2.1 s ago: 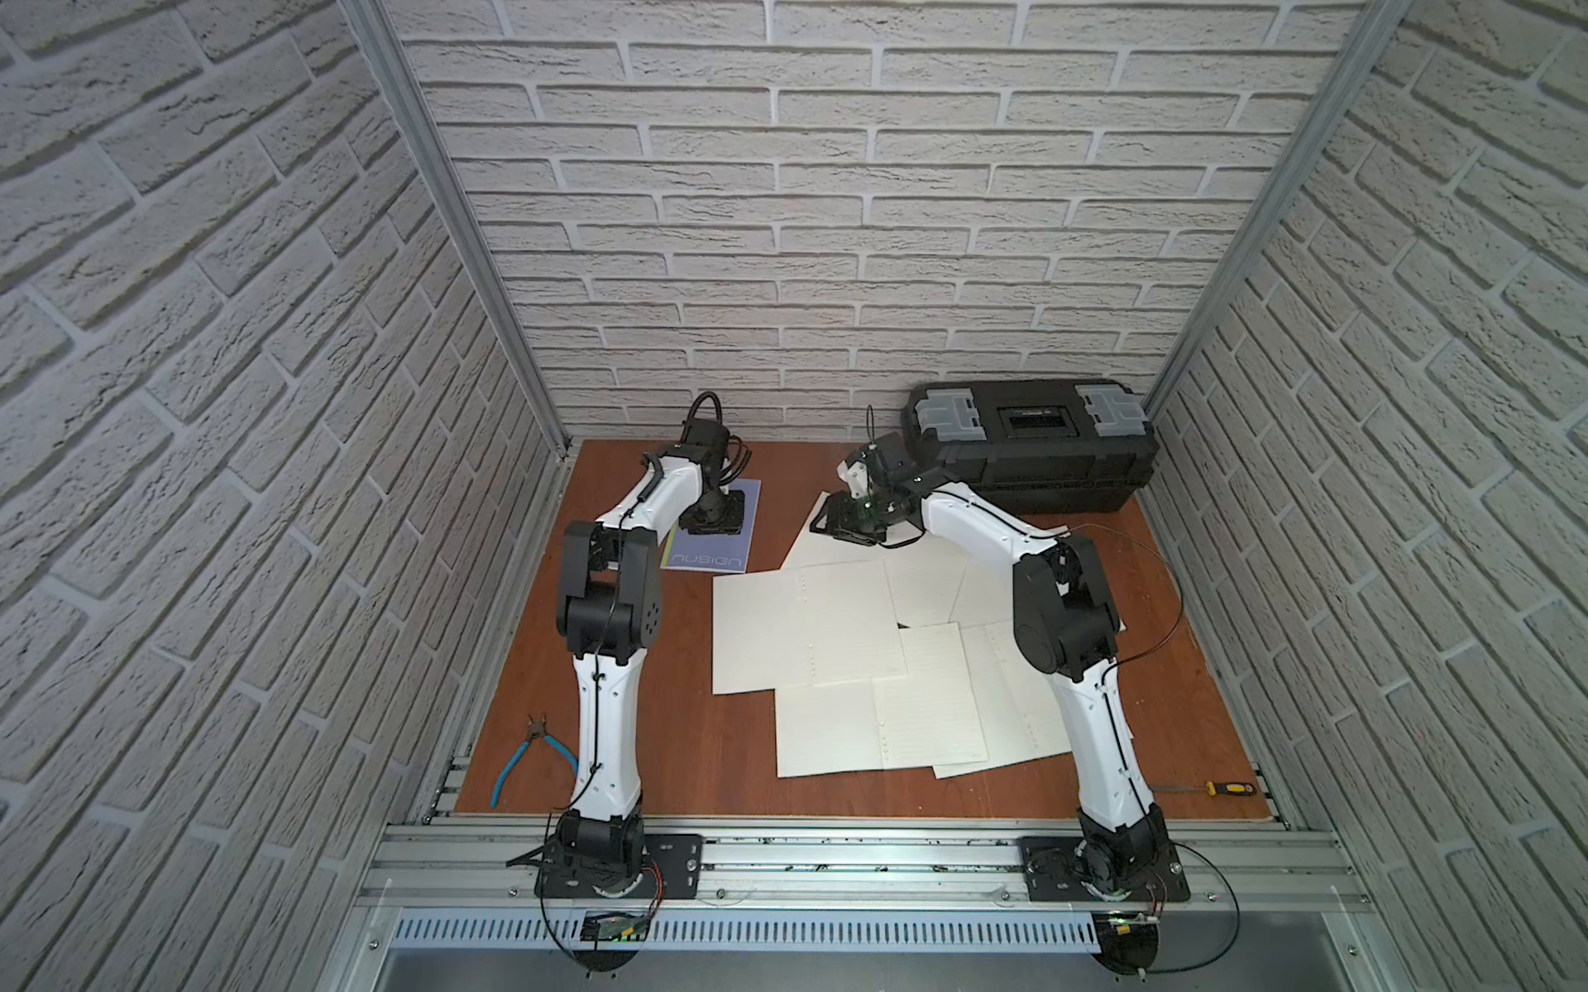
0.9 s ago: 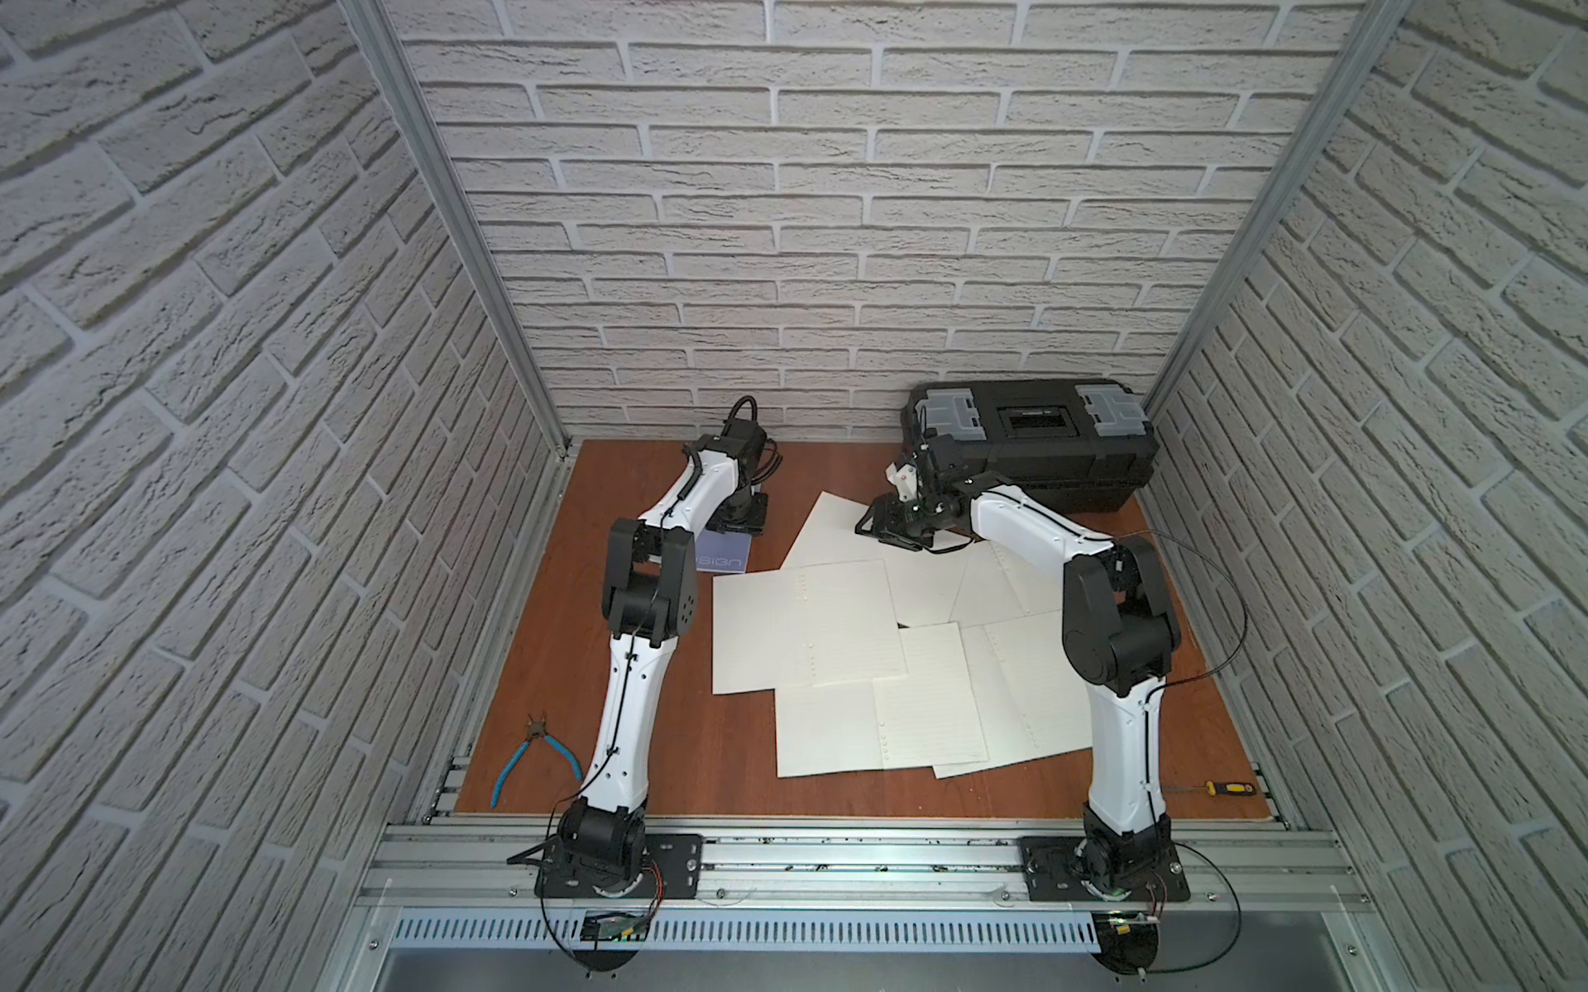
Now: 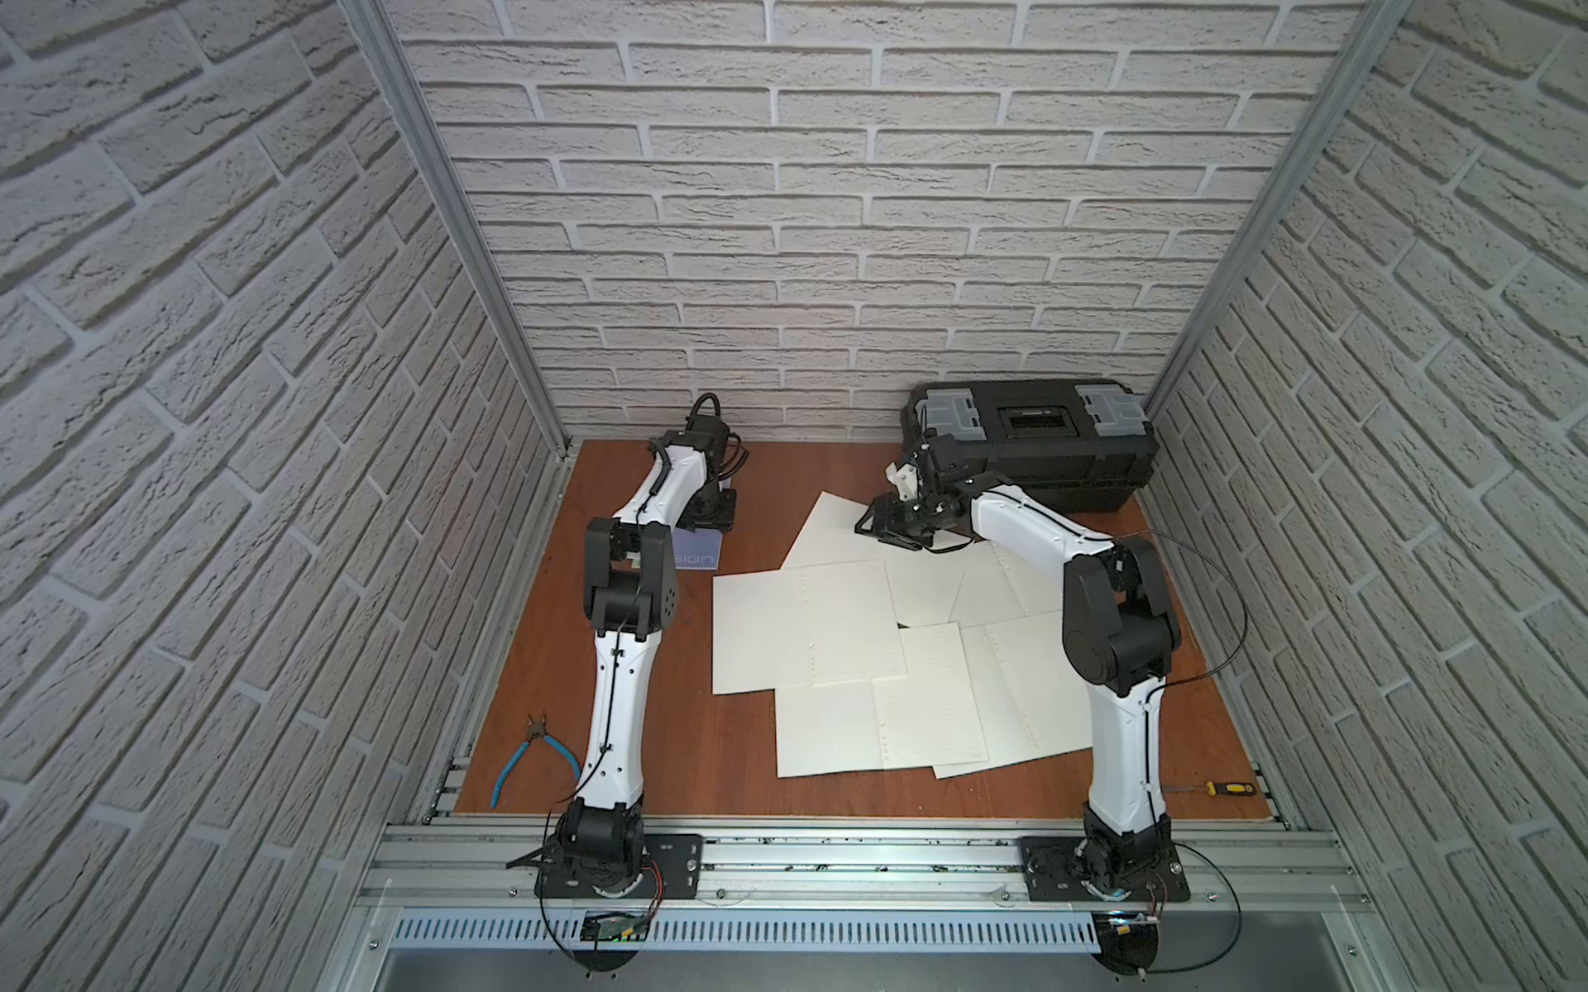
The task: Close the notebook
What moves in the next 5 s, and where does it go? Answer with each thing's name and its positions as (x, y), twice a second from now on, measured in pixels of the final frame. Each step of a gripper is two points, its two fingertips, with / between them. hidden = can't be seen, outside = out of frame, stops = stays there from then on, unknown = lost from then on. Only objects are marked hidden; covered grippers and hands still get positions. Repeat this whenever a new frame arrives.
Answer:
purple notebook: (682, 523) (653, 521) (635, 516) stops
robot's left gripper: (698, 529)/(724, 530) (670, 526)/(696, 528) (654, 522)/(680, 524) (639, 520)/(665, 521) (637, 520)/(666, 521) (639, 519)/(670, 519) (646, 510)/(678, 507) (660, 510)/(693, 504) (687, 565)/(721, 552) (692, 656)/(727, 638) (697, 663)/(732, 644)
robot's right gripper: (860, 528)/(880, 536) (860, 529)/(881, 537) (862, 530)/(883, 538) (862, 530)/(883, 538) (861, 529)/(882, 537) (861, 529)/(882, 537) (862, 533)/(883, 541) (872, 548)/(894, 555) (875, 579)/(899, 584) (894, 610)/(919, 614) (892, 608)/(917, 612)

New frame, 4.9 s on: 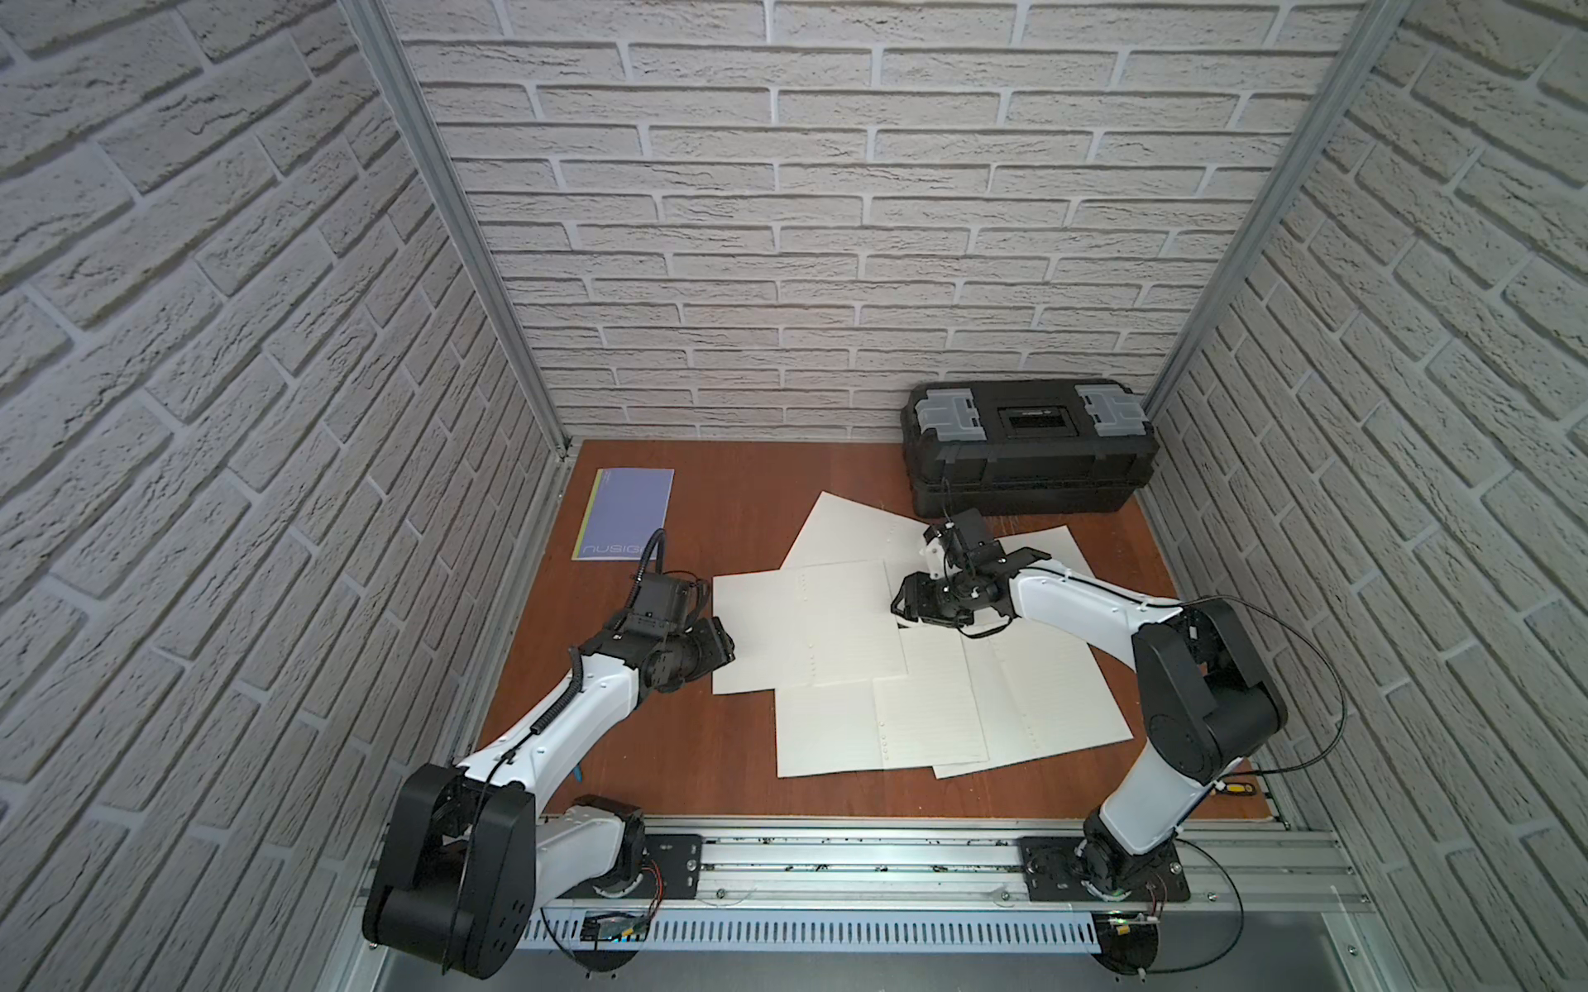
robot's left gripper: (696, 663)/(731, 644) (703, 669)/(737, 651) (708, 669)/(741, 653) (716, 659)/(747, 643) (719, 658)/(749, 642) (719, 660)/(749, 644) (722, 655)/(752, 638) (727, 651)/(755, 635) (735, 649)/(762, 631) (743, 639)/(750, 635) (742, 632)/(742, 632)

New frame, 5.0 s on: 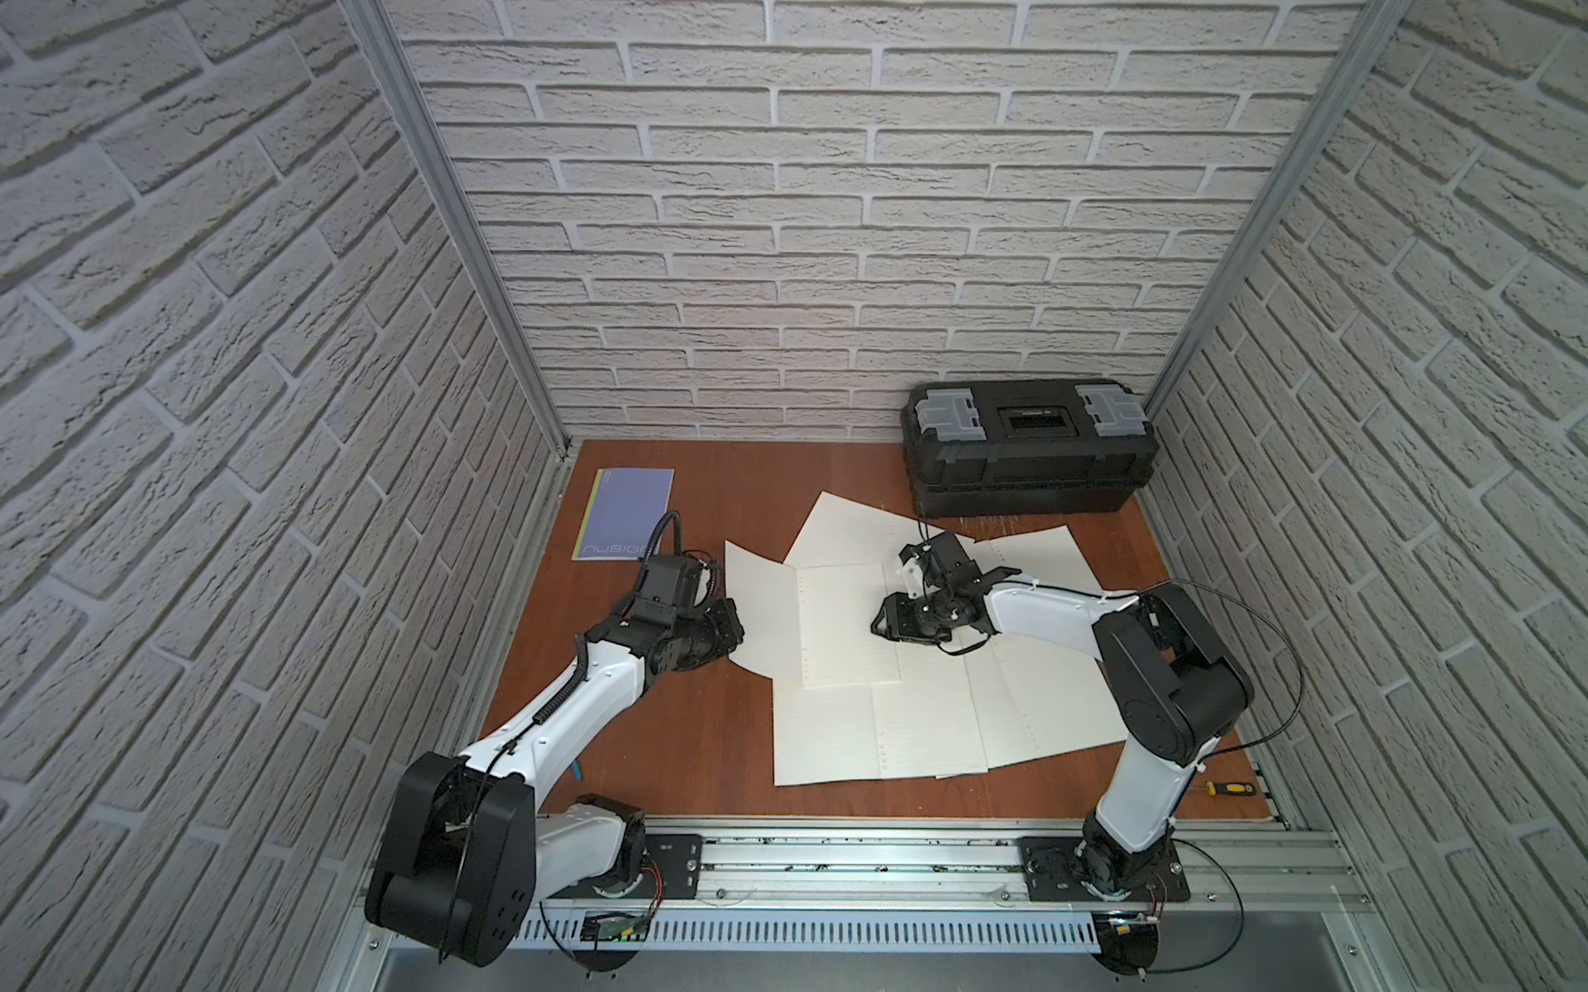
yellow-covered notebook: (809, 620) (789, 622) (780, 622) (770, 622) (772, 622) stops
robot's left gripper: (742, 632)/(742, 632) (724, 626)/(724, 626) (708, 623)/(709, 622) (717, 626)/(737, 618) (740, 620)/(767, 612) (774, 602)/(801, 594) (786, 607)/(809, 599) (773, 633)/(796, 627) (773, 630)/(796, 625) (745, 631)/(772, 626) (735, 650)/(760, 645)
robot's right gripper: (872, 630)/(893, 632) (873, 630)/(894, 632) (873, 629)/(895, 632) (874, 633)/(896, 635) (875, 632)/(896, 634) (877, 633)/(899, 635) (876, 626)/(898, 629) (869, 618)/(891, 620) (854, 625)/(875, 627) (833, 628)/(853, 628) (825, 631)/(841, 631)

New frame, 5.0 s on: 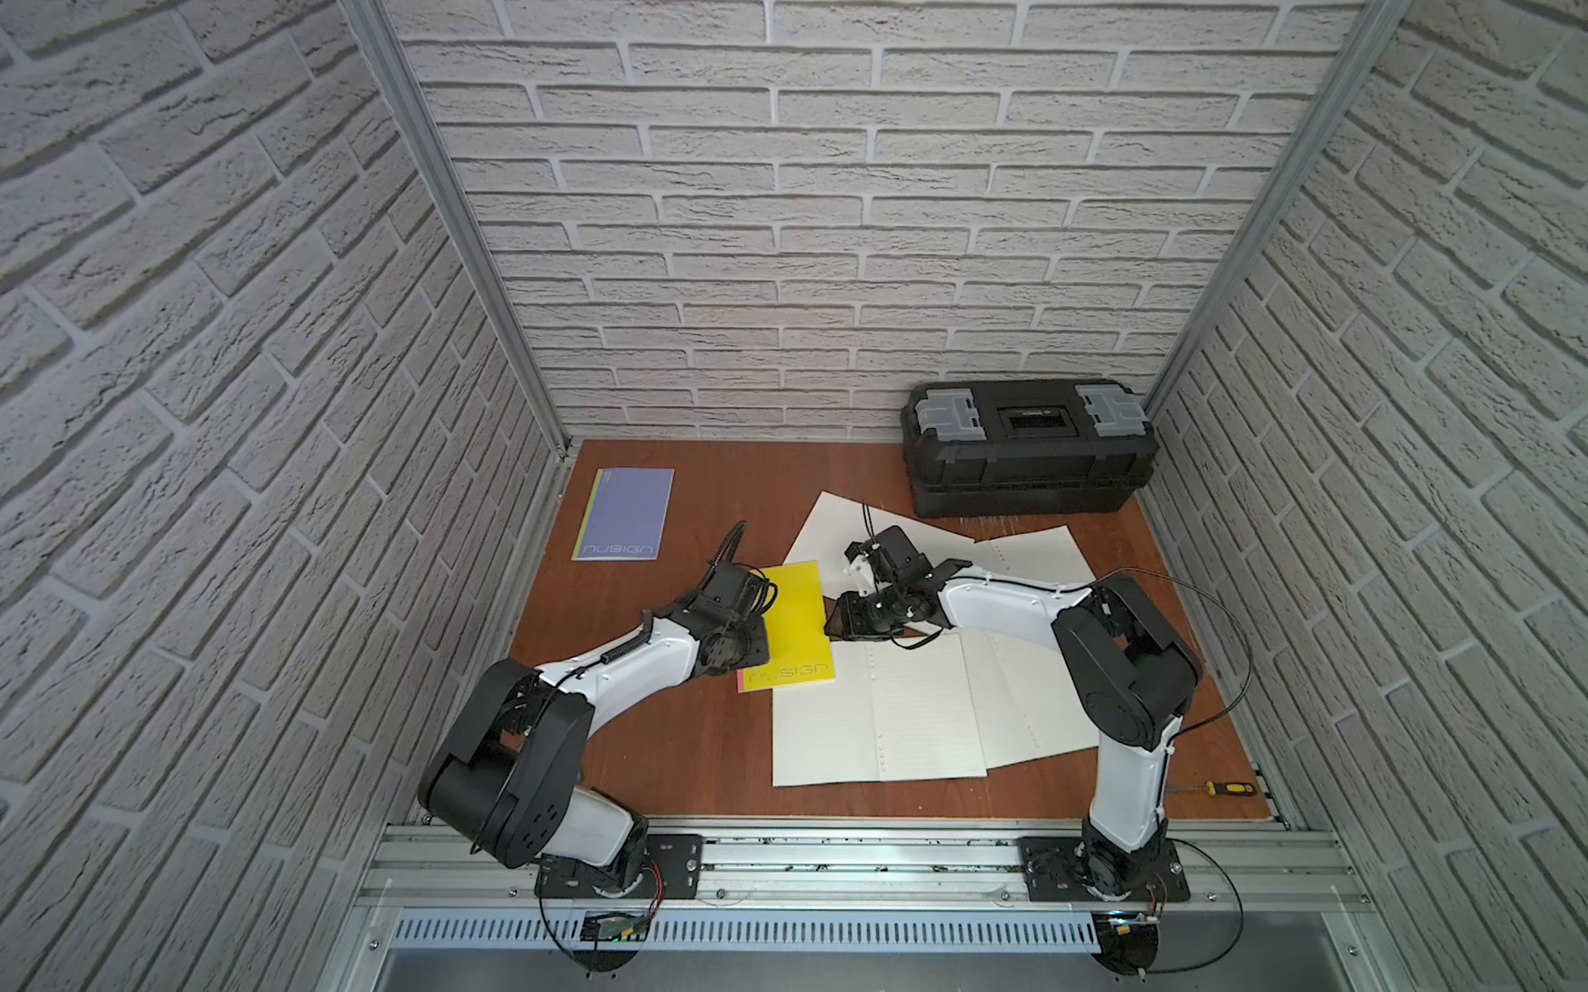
yellow-covered notebook: (784, 625) (783, 625) (779, 625) (757, 623) (740, 612) (730, 588) (726, 567) stops
robot's left gripper: (735, 650)/(760, 645) (729, 660)/(754, 654) (731, 653)/(754, 645) (705, 640)/(728, 630) (695, 619)/(716, 608) (687, 592)/(707, 581) (688, 564)/(707, 555) (684, 576)/(707, 565) (674, 604)/(696, 594) stops
robot's right gripper: (826, 631)/(841, 632) (819, 634)/(831, 634) (812, 633)/(824, 633) (791, 632)/(802, 632) (774, 622)/(785, 623) (759, 598)/(770, 599) (755, 574)/(768, 575) (760, 568)/(776, 568) (762, 593)/(778, 593) (757, 599)/(773, 599) (750, 589)/(764, 588)

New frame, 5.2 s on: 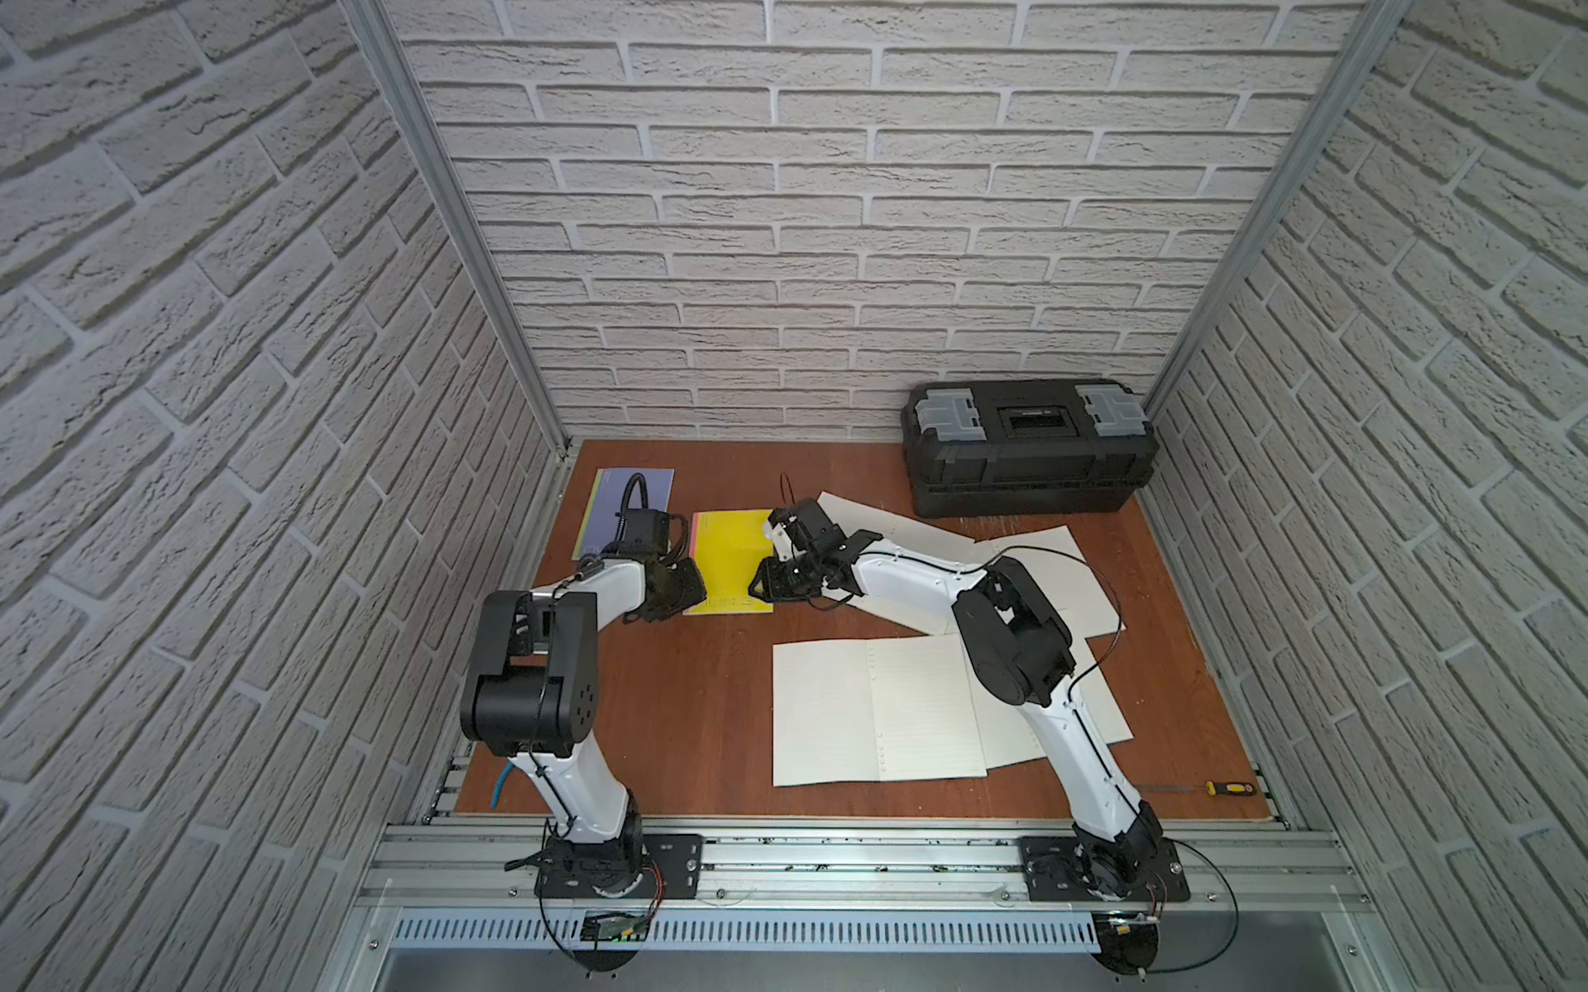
yellow-covered notebook: (730, 560) (730, 560) (727, 556) (723, 547) (722, 533) (722, 520) stops
robot's left gripper: (684, 601)/(703, 592) (684, 601)/(703, 591) (685, 601)/(703, 592) (681, 591)/(698, 582) (680, 567)/(697, 559) (682, 555)/(698, 547) (678, 553)/(696, 545) (669, 545)/(691, 535) (663, 550)/(690, 538) (714, 583)/(745, 575) (735, 637)/(768, 630)
robot's right gripper: (750, 590)/(764, 590) (759, 596)/(774, 596) (760, 597)/(773, 597) (753, 586)/(766, 586) (748, 568)/(761, 569) (749, 548)/(762, 550) (747, 549)/(761, 551) (757, 551)/(773, 552) (788, 555)/(805, 556) (837, 601)/(855, 602) (875, 649)/(894, 650)

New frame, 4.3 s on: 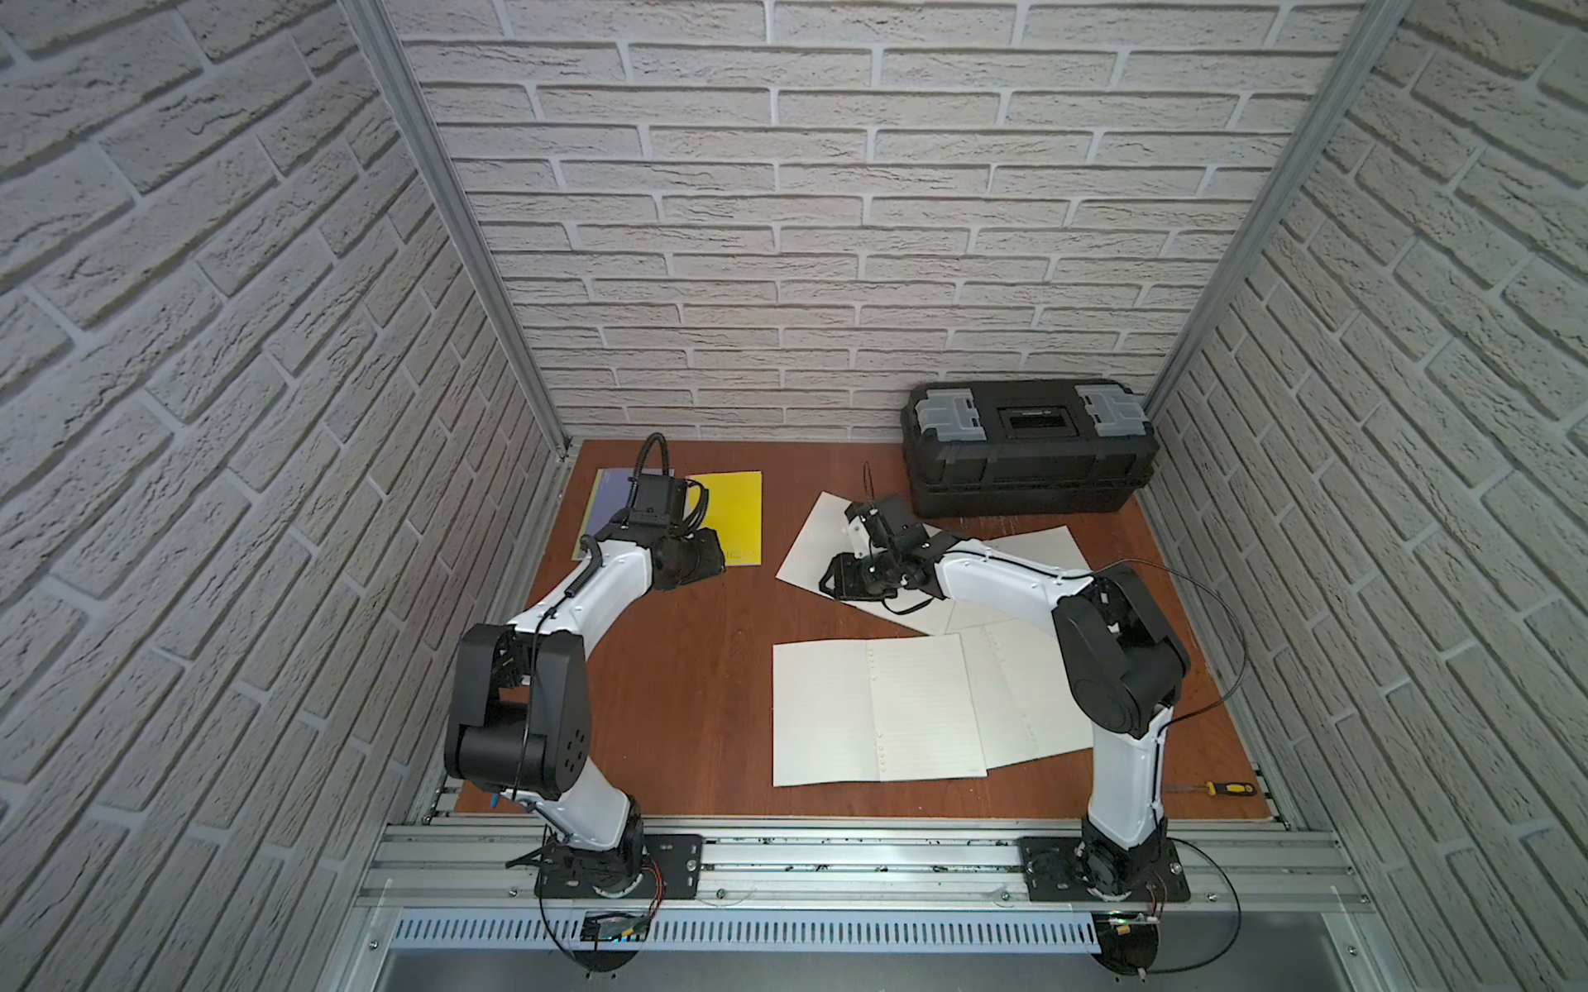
open white notebook: (876, 709) (876, 709) (876, 709) (876, 709) (876, 709) (876, 709) (866, 705) (844, 699) (829, 694) stops
open white notebook: (1012, 687) (1012, 687) (1012, 687) (1012, 687) (1012, 687) (1012, 687) (1003, 686) (981, 679) (968, 675) stops
robot's left gripper: (690, 567)/(721, 557) (731, 611)/(764, 604) (741, 661)/(775, 653) (756, 676)/(793, 669) (761, 683)/(798, 677) (778, 674)/(813, 668) (766, 671)/(800, 662) (745, 653)/(778, 643) (722, 680)/(758, 664) (712, 734)/(752, 715) (726, 742)/(767, 725)
robot's right gripper: (819, 584)/(837, 585) (860, 629)/(879, 629) (895, 656)/(917, 657) (925, 674)/(953, 674) (941, 687)/(973, 690) (945, 699)/(976, 701) (930, 690)/(958, 694) (902, 677)/(928, 682) stops

